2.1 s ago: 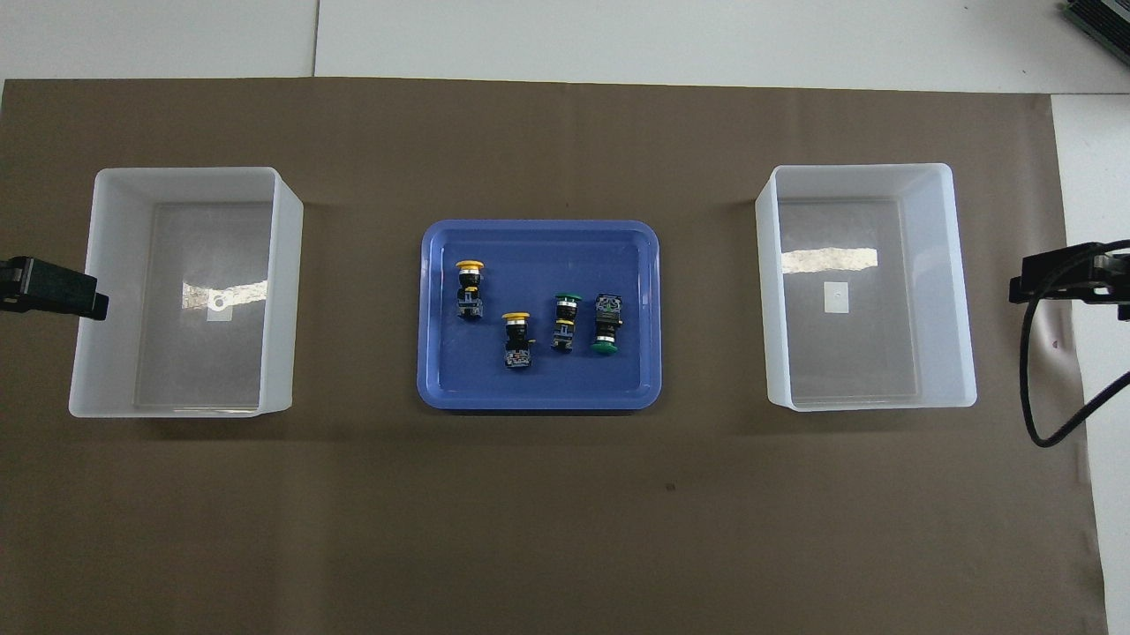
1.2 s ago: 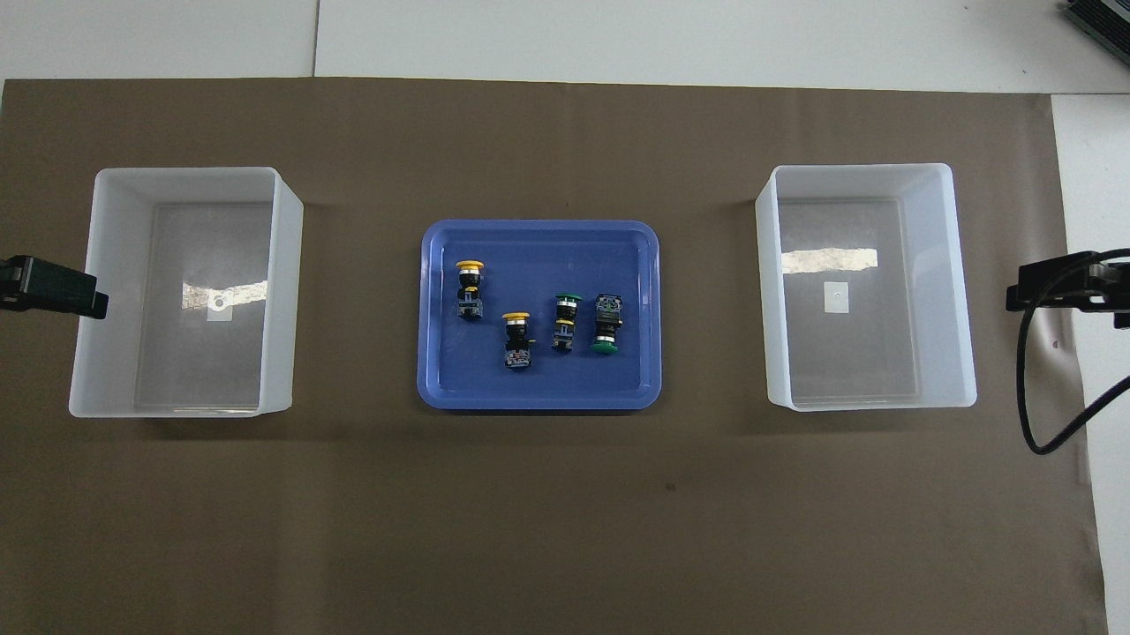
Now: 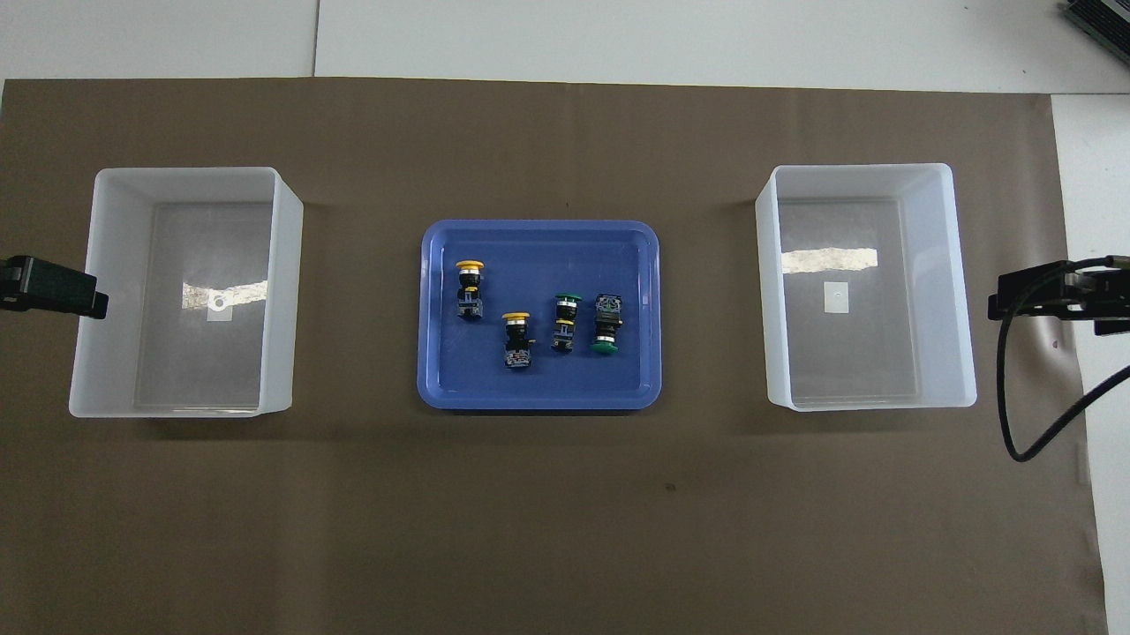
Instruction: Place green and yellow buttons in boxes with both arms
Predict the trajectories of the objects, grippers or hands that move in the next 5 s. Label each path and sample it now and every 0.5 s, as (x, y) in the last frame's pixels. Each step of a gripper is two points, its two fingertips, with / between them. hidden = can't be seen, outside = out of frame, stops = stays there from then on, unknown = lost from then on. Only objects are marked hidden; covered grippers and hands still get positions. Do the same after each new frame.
green button: (606, 325) (606, 325) (606, 325) (606, 325) (606, 325) (606, 325) (606, 325) (624, 310) (708, 265) (855, 234) (868, 253)
robot's left gripper: (93, 305)/outside (93, 305)/outside (94, 306)/outside (97, 308)/outside (174, 283)/(79, 277) (333, 300)/(251, 296) (433, 307)/(362, 305) (467, 309)/(401, 312) (496, 301)/(437, 309) (480, 303)/(458, 306) (446, 288)/(423, 292)
robot's right gripper: (1097, 321)/(996, 307) (995, 300)/(900, 290) (792, 276)/(713, 268) (678, 292)/(611, 281) (645, 308)/(582, 296) (637, 311)/(581, 300) (636, 315)/(585, 306) (625, 314)/(599, 308) (724, 255)/(693, 247) (879, 214)/(847, 214) (874, 246)/(847, 247)

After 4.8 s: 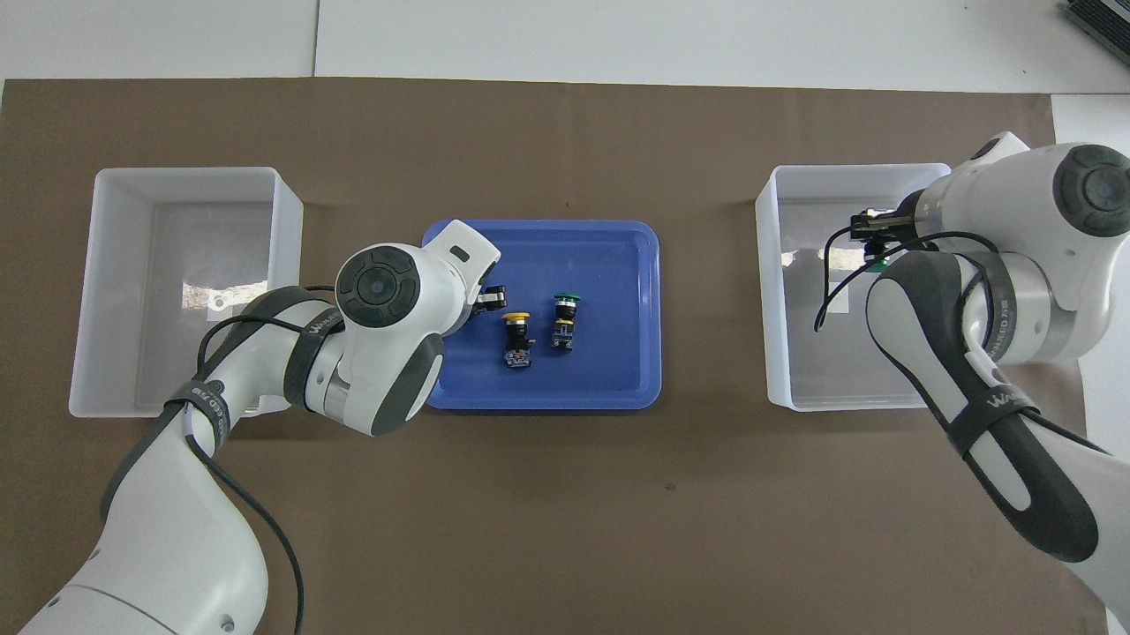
yellow button: hidden (358, 252) (246, 229) (194, 226) (222, 230) (229, 234) (230, 235) (230, 235) hidden (230, 235) (230, 235)
green button: (565, 323) (565, 323) (565, 323) (565, 323) (565, 323) hidden hidden hidden hidden (840, 243) (840, 295)
green button: (879, 243) (857, 264) (850, 270) hidden (849, 270) stops
robot's left gripper: (476, 301)/(455, 304) (390, 278)/(365, 282) (261, 250)/(235, 252) (190, 245)/(165, 245) (235, 249)/(212, 249) (238, 249)/(214, 249) (245, 235)/(181, 235) (224, 258)/(151, 256) (320, 270)/(247, 268) (458, 306)/(387, 303) (540, 341)/(478, 341)
robot's right gripper: (885, 231)/(856, 232) (877, 252)/(846, 253) (887, 232)/(820, 236) (777, 252)/(704, 250) (626, 300)/(559, 290) (606, 312)/(543, 306) (603, 316)/(543, 311) (580, 318)/(559, 316) (689, 256)/(665, 252) (849, 240)/(824, 241) (854, 291)/(832, 292)

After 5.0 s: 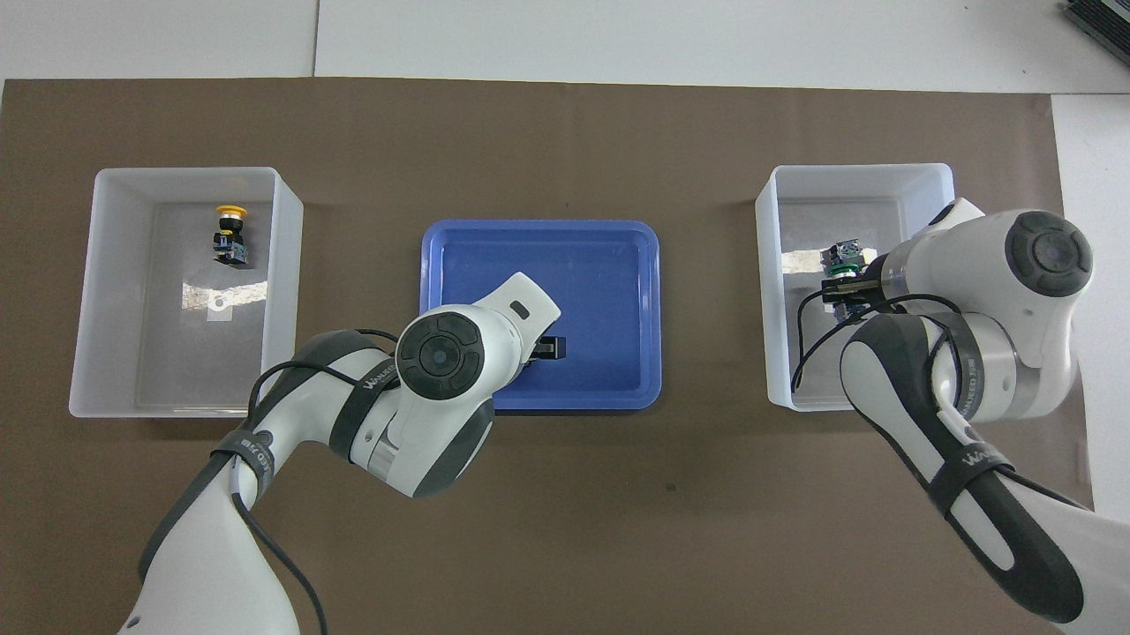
yellow button: hidden hidden (474, 314) (320, 251) (209, 231) (184, 231) (198, 239) stops
green button: (840, 295) (826, 313) stops
robot's left gripper: (540, 341)/(478, 341) (534, 342)/(500, 343) (491, 319)/(460, 322) (337, 251)/(304, 255) (212, 231)/(179, 229) (197, 239)/(166, 235) (207, 239)/(174, 234) (215, 233)/(150, 220) (170, 233)/(93, 217) (185, 247)/(97, 235) (105, 270)/(4, 259)
robot's right gripper: (854, 290)/(833, 292) (862, 295)/(817, 298) (914, 261)/(842, 257) (1034, 259)/(945, 249) (1118, 310)/(1016, 296) outside/(1046, 302) outside/(1037, 303) stops

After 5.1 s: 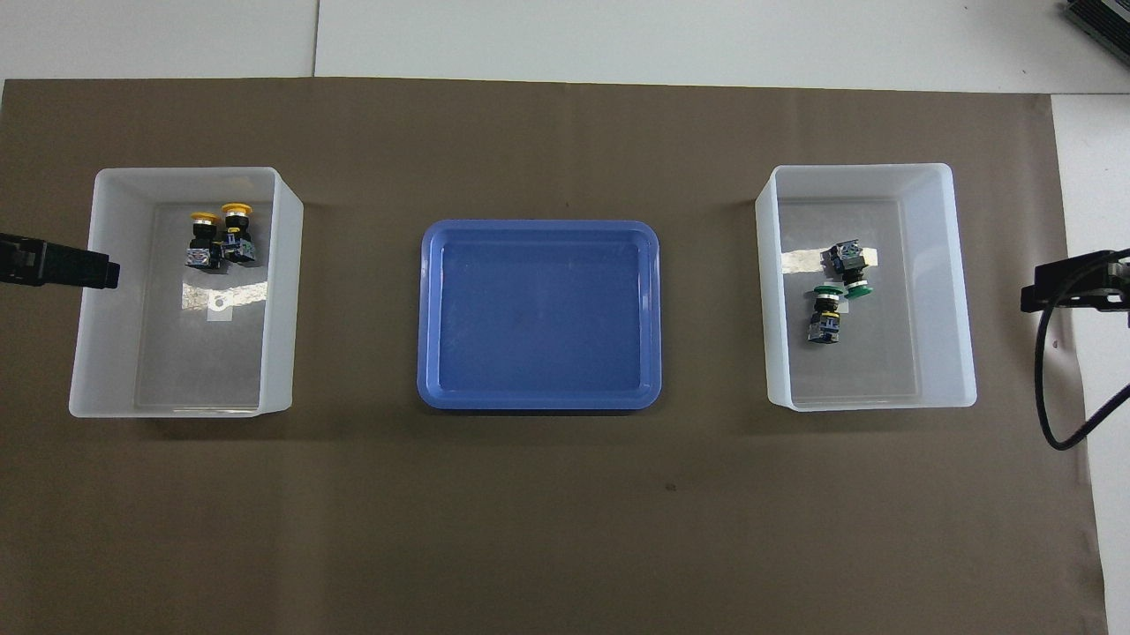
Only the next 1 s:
robot's left gripper: (104, 273)/(3, 262) (114, 284)/(15, 273) (113, 295)/(14, 284)

